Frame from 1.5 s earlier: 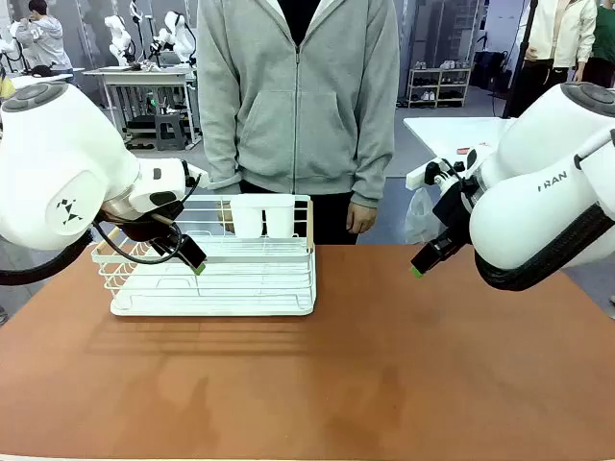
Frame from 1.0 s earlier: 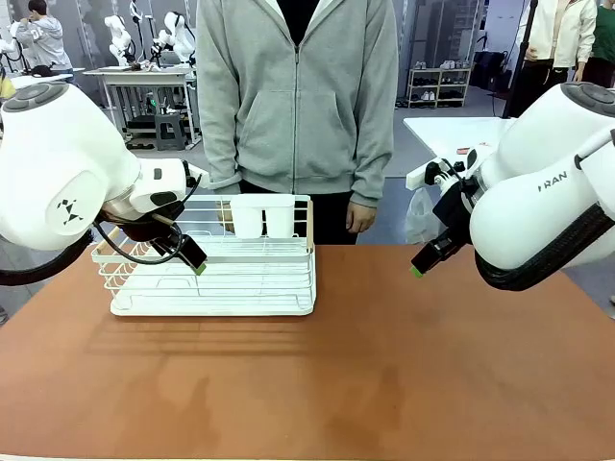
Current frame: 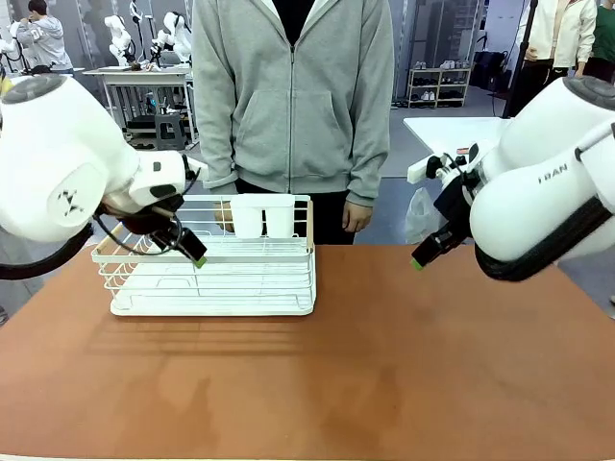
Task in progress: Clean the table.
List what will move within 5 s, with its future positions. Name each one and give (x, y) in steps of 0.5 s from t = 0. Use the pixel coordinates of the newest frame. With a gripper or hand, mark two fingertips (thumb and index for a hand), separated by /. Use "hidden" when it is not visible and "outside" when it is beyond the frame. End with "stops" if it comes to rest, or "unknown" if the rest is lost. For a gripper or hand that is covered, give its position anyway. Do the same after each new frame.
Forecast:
hand on the left: (236, 224)/(232, 231) (236, 224)/(232, 232) (236, 225)/(232, 232) (236, 225)/(232, 232) (236, 225)/(232, 232) (236, 225)/(232, 232) (238, 229)/(233, 237) (258, 233)/(253, 242) (321, 223)/(315, 233) (376, 205)/(366, 215) (371, 206)/(360, 215)
hand on the right: (344, 228)/(349, 231) (345, 228)/(350, 232) (345, 228)/(350, 233) (346, 229)/(351, 233) (346, 229)/(351, 233) (344, 226)/(349, 230) (342, 212)/(346, 217) (353, 191)/(358, 196) (406, 171)/(414, 175) (457, 142)/(468, 143) (466, 144)/(476, 146)
robot's left gripper: (202, 264)/(169, 245) (181, 185)/(160, 200) (47, 139)/(58, 182) outside outside stops
robot's right gripper: (450, 244)/(416, 264) (458, 195)/(428, 181) (534, 177)/(527, 130) outside (611, 208)/(613, 157) stops

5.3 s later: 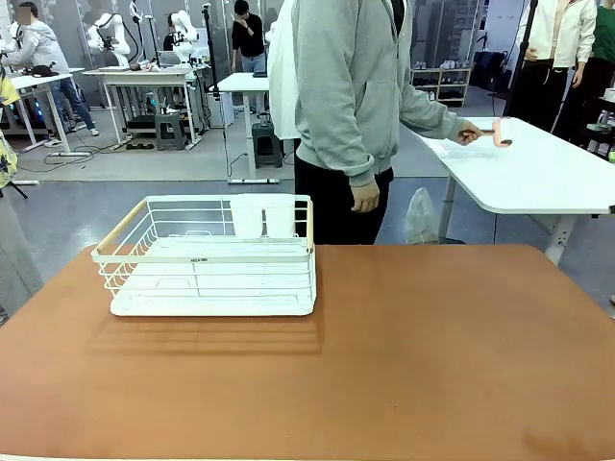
pink lint roller: (492, 133) (441, 134) (379, 138) (280, 144) (192, 165) (151, 180) (156, 176) (158, 176) (162, 176) (167, 175) (168, 174)
hand on the left: (376, 203)/(365, 211) (407, 154)/(407, 163) (379, 138)/(383, 148) (280, 140)/(274, 155) (189, 158)/(173, 172) (148, 173)/(128, 183) (154, 167)/(133, 178) (156, 166)/(135, 178) (160, 167)/(138, 178) (164, 167)/(142, 179) (165, 167)/(143, 179)
hand on the right: (470, 134)/(481, 134) (441, 128)/(446, 132) (388, 125)/(390, 132) (353, 170)/(353, 179) (356, 211)/(356, 219) (372, 226)/(373, 234) (386, 228)/(387, 236) (374, 230)/(376, 238) (364, 231)/(367, 239) (357, 232)/(360, 240) (359, 232)/(361, 240)
robot's left gripper: outside outside outside outside outside outside outside outside outside (14, 135)/outside (76, 117)/(50, 163)

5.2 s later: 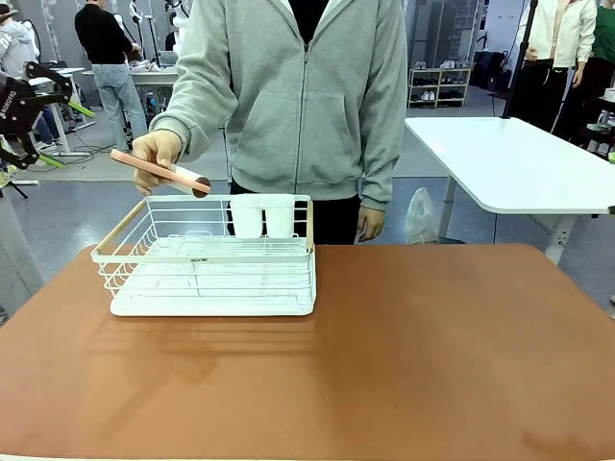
hand on the left: (165, 167)/(143, 179) (164, 167)/(142, 179) (159, 164)/(138, 178) (160, 167)/(140, 179) (155, 167)/(137, 182) (147, 166)/(133, 187) (144, 171)/(132, 193) (160, 192)/(150, 209) (176, 214)/(168, 225) (177, 226)/(169, 237) (156, 222)/(146, 242)
hand on the right: (359, 232)/(361, 240) (360, 232)/(362, 240) (360, 232)/(362, 240) (361, 233)/(363, 240) (361, 233)/(363, 241) (359, 233)/(361, 241) (357, 232)/(359, 241) (349, 232)/(352, 241) (341, 232)/(344, 240) (332, 231)/(336, 243) (321, 229)/(325, 251)
robot's left gripper: (92, 118)/(66, 164) (115, 117)/(91, 165) (137, 139)/(113, 185) (146, 154)/(129, 192) (147, 163)/(141, 178) stops

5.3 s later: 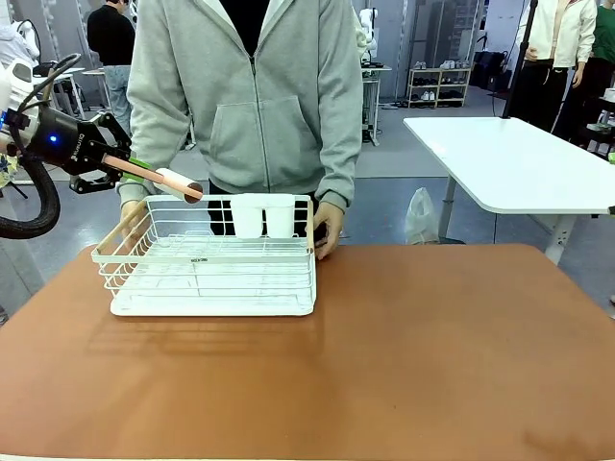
white wire dish rack: (209, 256) (249, 233) (317, 202) (342, 193) (324, 183) (300, 172) (290, 164) (294, 161) (298, 162) stops
pink lint roller: (160, 179) (160, 179) (160, 179) (160, 179) (154, 186) (146, 195) (163, 220) (177, 234) (180, 244) (187, 257) (199, 262)
hand on the left: (143, 220)/(133, 246) (174, 203)/(167, 229) (231, 176)/(225, 206) (253, 168)/(247, 197) (242, 159)/(235, 187) (226, 149)/(217, 175) (218, 143)/(212, 169) (222, 142)/(217, 167) (227, 142)/(221, 167) (229, 143)/(224, 169) (231, 143)/(225, 170)
hand on the right: (314, 228)/(318, 255) (337, 209)/(350, 235) (389, 178)/(404, 202) (407, 170)/(424, 193) (391, 163)/(406, 186) (368, 153)/(381, 179) (358, 145)/(370, 171) (364, 141)/(375, 167) (369, 142)/(380, 166) (370, 145)/(382, 167) (369, 147)/(381, 169)
robot's left gripper: (145, 167)/(141, 177) (145, 167)/(141, 177) (145, 167)/(141, 177) (145, 167)/(141, 177) (145, 167)/(141, 177) (140, 171)/(134, 180) (155, 208)/(148, 212) (169, 219)/(163, 223) (169, 225)/(162, 229) (179, 243)/(173, 247) (186, 247)/(180, 251)

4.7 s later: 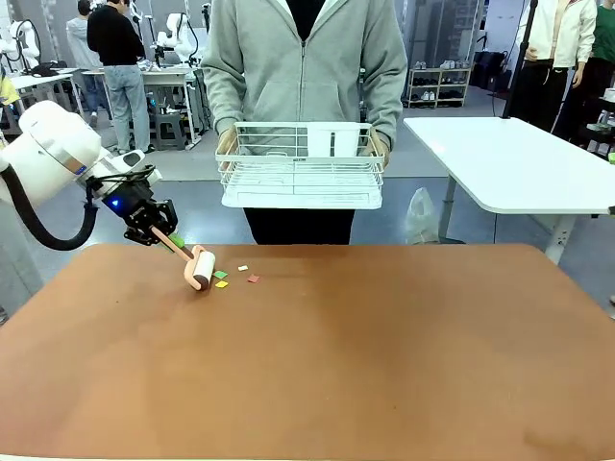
white wire dish rack: (301, 165) (301, 166) (301, 168) (303, 168) (305, 169) (308, 170) (312, 173) (312, 180) (296, 208) (291, 245) (294, 262)
pink lint roller: (190, 262) (205, 261) (260, 262) (217, 241) (149, 214) (92, 193) (81, 196) (72, 198) stops
red paper scrap: (254, 279) (254, 279) (278, 267) (228, 245) (160, 222) (103, 204) (91, 208) (83, 211) stops
hand on the left: (231, 143)/(225, 170) (232, 142)/(226, 170) (232, 144)/(227, 170) (234, 144)/(229, 170) (235, 143)/(230, 169) (237, 143)/(232, 169) (242, 144)/(236, 171) (240, 150)/(233, 177) (218, 176)/(210, 202) (204, 208)/(195, 237) (205, 223)/(197, 249)
hand on the right: (370, 146)/(382, 168) (368, 148)/(381, 170) (366, 150)/(379, 172) (368, 151)/(380, 172) (369, 152)/(382, 173) (372, 153)/(384, 174) (377, 157)/(389, 177) (379, 163)/(390, 184) (372, 181)/(385, 206) (378, 207)/(391, 236) (382, 220)/(394, 244)
robot's left gripper: (181, 247)/(175, 251) (195, 247)/(189, 251) (252, 248)/(246, 252) (268, 245)/(262, 249) (229, 195)/(221, 198) (79, 174)/(69, 173) (70, 180)/(59, 179) stops

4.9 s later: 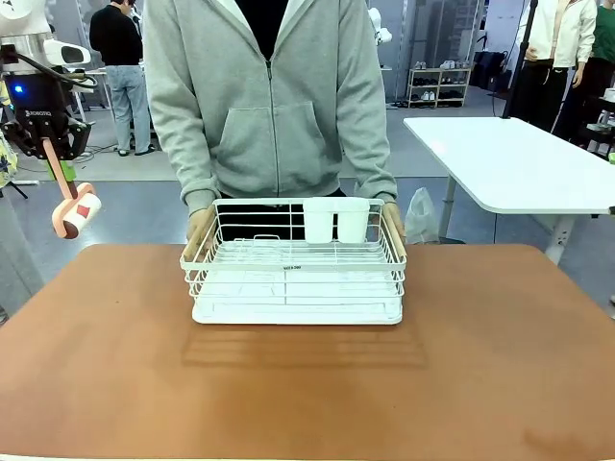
pink lint roller: (72, 198) (72, 198) (72, 198) (72, 198) (84, 204) (104, 214) (122, 214) (127, 219) (129, 232) (135, 246) (141, 259)
green paper scrap: hidden hidden hidden hidden hidden (103, 236) (117, 232) (125, 235) (127, 248) (133, 262) (138, 275)
yellow paper scrap: hidden hidden hidden hidden hidden (119, 243) (135, 235) (144, 237) (146, 250) (151, 263) (157, 277)
hand on the left: (204, 224)/(195, 254) (210, 218)/(204, 230) (231, 217)/(225, 228) (252, 216)/(246, 225) (249, 214)/(243, 223) (230, 213)/(224, 223) (222, 213)/(215, 224) (233, 213)/(228, 224) (243, 212)/(238, 223) (247, 212)/(242, 223) (250, 212)/(245, 223)
hand on the right: (385, 220)/(399, 247) (369, 220)/(375, 230) (375, 219)/(380, 229) (382, 218)/(385, 227) (366, 215)/(370, 225) (337, 212)/(341, 223) (325, 211)/(330, 222) (334, 212)/(339, 222) (342, 213)/(347, 223) (346, 213)/(351, 223) (350, 213)/(355, 223)
robot's left gripper: (69, 179)/(59, 179) (69, 179)/(59, 179) (69, 179)/(59, 179) (69, 179)/(59, 179) (72, 182)/(60, 182) (99, 196)/(89, 198) (121, 192)/(119, 197) (122, 203)/(120, 208) (124, 217)/(122, 223) (131, 234)/(128, 240) (135, 244)/(132, 250)

